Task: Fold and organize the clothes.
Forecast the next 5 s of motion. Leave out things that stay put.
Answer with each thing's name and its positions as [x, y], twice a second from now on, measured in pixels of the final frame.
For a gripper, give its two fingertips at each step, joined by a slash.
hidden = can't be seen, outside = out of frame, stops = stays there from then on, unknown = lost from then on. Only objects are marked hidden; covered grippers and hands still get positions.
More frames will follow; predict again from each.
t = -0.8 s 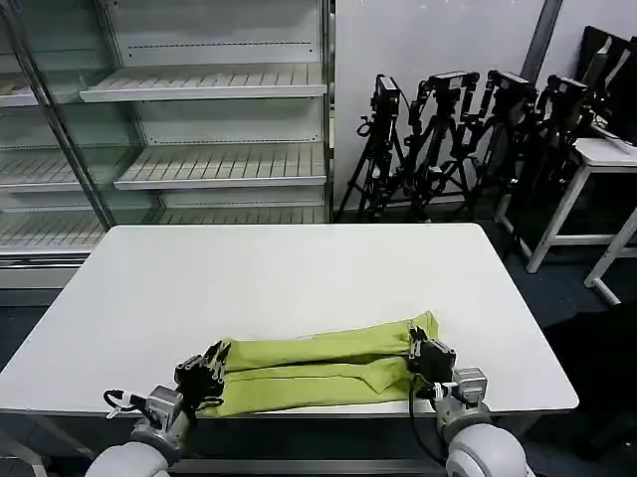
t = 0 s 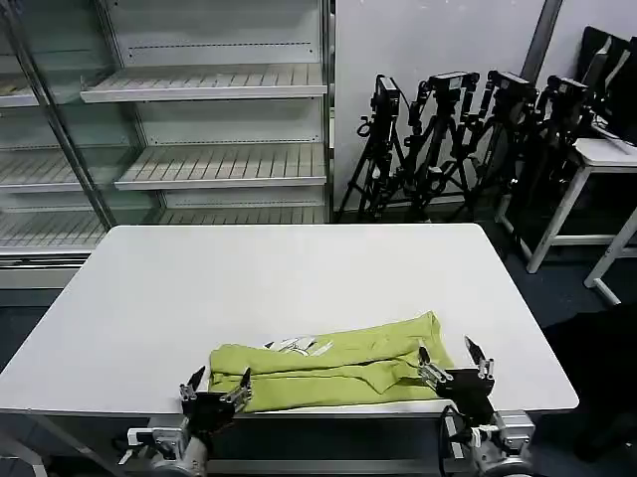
lime green T-shirt: [332, 369] [333, 369] [302, 367] [259, 363] [280, 361] [297, 362] [299, 363] [300, 363] [301, 364] [301, 364] [307, 363]
robot's left gripper: [223, 363]/[231, 363] [234, 371]/[235, 371] [215, 361]/[216, 360] [136, 332]/[137, 331] [220, 319]/[221, 318] [294, 329]/[311, 319] [310, 337]/[336, 329] [261, 330]/[289, 321] [220, 338]/[251, 330] [243, 352]/[274, 346] [258, 347]/[267, 345]
robot's right gripper: [424, 338]/[465, 335] [434, 340]/[477, 337] [439, 338]/[483, 337] [438, 338]/[481, 337] [443, 343]/[487, 343] [450, 350]/[495, 350] [448, 349]/[493, 349] [439, 346]/[483, 346] [435, 345]/[479, 345] [444, 343]/[489, 343] [448, 345]/[494, 345]

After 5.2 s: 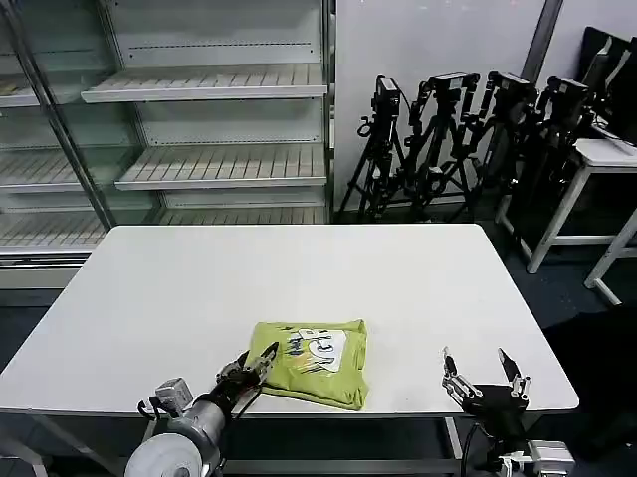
lime green T-shirt: [311, 363] [303, 361] [295, 360] [150, 314] [139, 318] [200, 334] [247, 335] [289, 336] [298, 338] stops
robot's left gripper: [262, 345]/[264, 344] [267, 344]/[268, 343] [243, 335]/[244, 334] [100, 277]/[102, 277] [148, 294]/[150, 295] [246, 327]/[247, 328] [302, 333]/[304, 333] [320, 302]/[355, 315] [271, 288]/[311, 296] [209, 314]/[252, 317] [195, 329]/[240, 332]
robot's right gripper: [450, 346]/[496, 346] [452, 345]/[498, 346] [449, 342]/[494, 342] [433, 337]/[477, 337] [434, 335]/[477, 335] [440, 338]/[484, 339] [450, 342]/[495, 344] [452, 340]/[498, 342] [442, 328]/[488, 327] [424, 322]/[469, 319] [426, 318]/[472, 316]

